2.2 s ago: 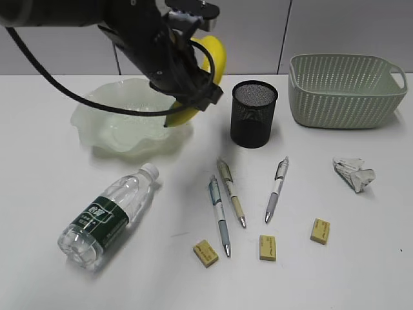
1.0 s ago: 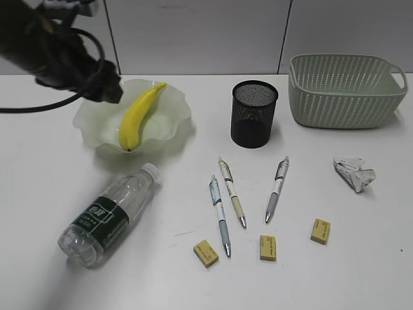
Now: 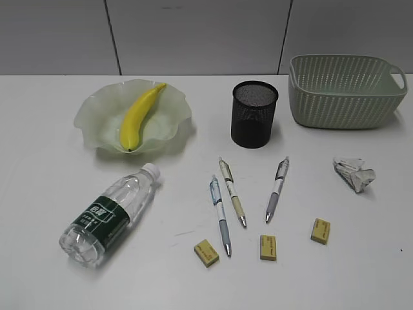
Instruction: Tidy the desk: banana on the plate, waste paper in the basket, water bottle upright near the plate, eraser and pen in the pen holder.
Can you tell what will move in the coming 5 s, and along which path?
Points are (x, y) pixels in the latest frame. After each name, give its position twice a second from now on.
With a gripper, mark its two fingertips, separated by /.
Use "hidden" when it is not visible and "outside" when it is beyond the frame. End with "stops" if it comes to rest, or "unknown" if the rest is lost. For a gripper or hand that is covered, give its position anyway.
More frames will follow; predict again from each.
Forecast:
crumpled waste paper: (354, 174) (354, 174) (354, 173) hidden (361, 70) hidden hidden hidden hidden hidden hidden
robot's left gripper: outside outside outside outside outside outside outside outside outside (58, 169)/(86, 184) (105, 174)/(138, 192)
robot's right gripper: outside outside (368, 178)/(404, 178) (368, 163)/(369, 163) (386, 46)/(387, 46) (356, 47)/(386, 45) outside outside outside stops

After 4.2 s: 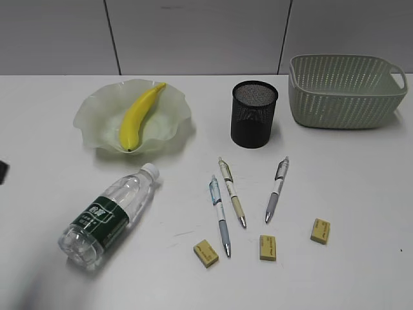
water bottle with green label: (108, 216) (108, 216) (108, 216) (104, 198) (96, 170) (91, 148) (96, 157) (101, 166) (105, 173) stops
robot's left gripper: outside (92, 178)/(125, 197) (109, 179)/(142, 197) (123, 181)/(140, 190) (106, 133)/(125, 141) (74, 109)/(95, 115) (80, 130)/(101, 136) (84, 144)/(109, 156) (78, 126)/(108, 140) (19, 100)/(53, 110) outside

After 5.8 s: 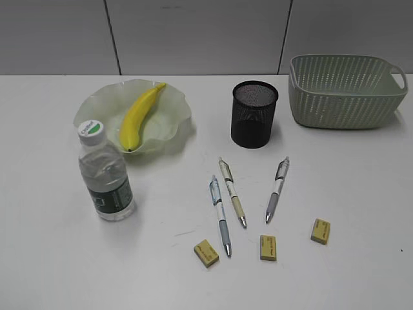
grey and white pen: (277, 190) (277, 190) (277, 190) (277, 190) (277, 190) (285, 191) (272, 96) (256, 28) (250, 86) (250, 107) (250, 107)
robot's right gripper: outside outside (407, 182)/outside (289, 169)/(315, 167) (268, 161)/(292, 161) (279, 165)/(285, 165) (300, 105)/(306, 105) outside (247, 71)/(257, 68) (275, 11)/outside outside

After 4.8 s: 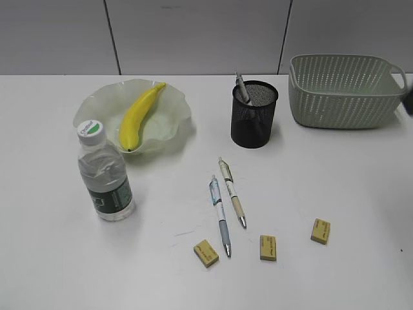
blue and white pen: (220, 215) (220, 215) (220, 215) (220, 215) (220, 215) (220, 215) (220, 216) (218, 213) (217, 213) (213, 212) (234, 148)
beige and white pen: (232, 192) (232, 192) (232, 192) (232, 192) (232, 192) (239, 192) (260, 195) stops
yellow eraser: (206, 253) (206, 253) (206, 253) (206, 253) (206, 253) (206, 253) (205, 253) (204, 253) (194, 253) (152, 250) (135, 249)
robot's left gripper: outside outside outside (199, 117)/(214, 130) (193, 158)/(219, 165) (205, 189)/(229, 190) (214, 186)/(223, 187) (243, 133)/(244, 133) (208, 160)/(233, 163) (213, 184)/(222, 185) (233, 146)/(240, 146)

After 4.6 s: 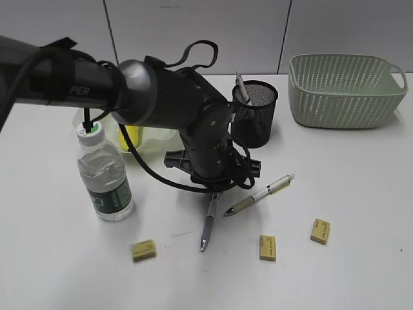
blue and white pen: (212, 212) (239, 132) (267, 52) (266, 60) (266, 68) (265, 76) (265, 84) (265, 93) (264, 101) (264, 107) (264, 107)
yellow eraser: (144, 250) (133, 249) (122, 248) stops
robot's left gripper: (214, 184)/(221, 185) (246, 113)/(254, 113) (273, 10)/(280, 11) (256, 39)/(267, 41) (219, 44)/(236, 50) (23, 98)/(49, 109) outside stops
robot's right gripper: outside outside outside outside outside outside outside outside (309, 164)/(340, 167) (270, 181)/(298, 193) (262, 181)/(283, 193)

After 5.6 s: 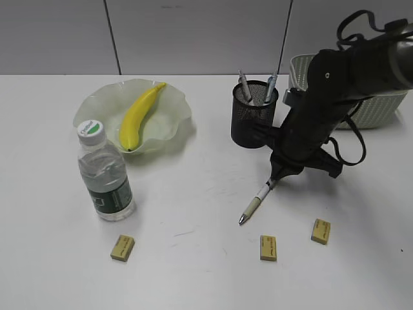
beige and white pen: (263, 194) (263, 194) (263, 194) (261, 159) (259, 100) (257, 40) (245, 69) (252, 105) stops
robot's right gripper: (274, 174)/(275, 175) (277, 145)/(295, 152) (259, 166)/(284, 177) (267, 179)/(275, 182) (276, 150)/(284, 152) outside (237, 53)/(244, 51) (249, 55)/(270, 47) (348, 67)/(383, 54) outside outside

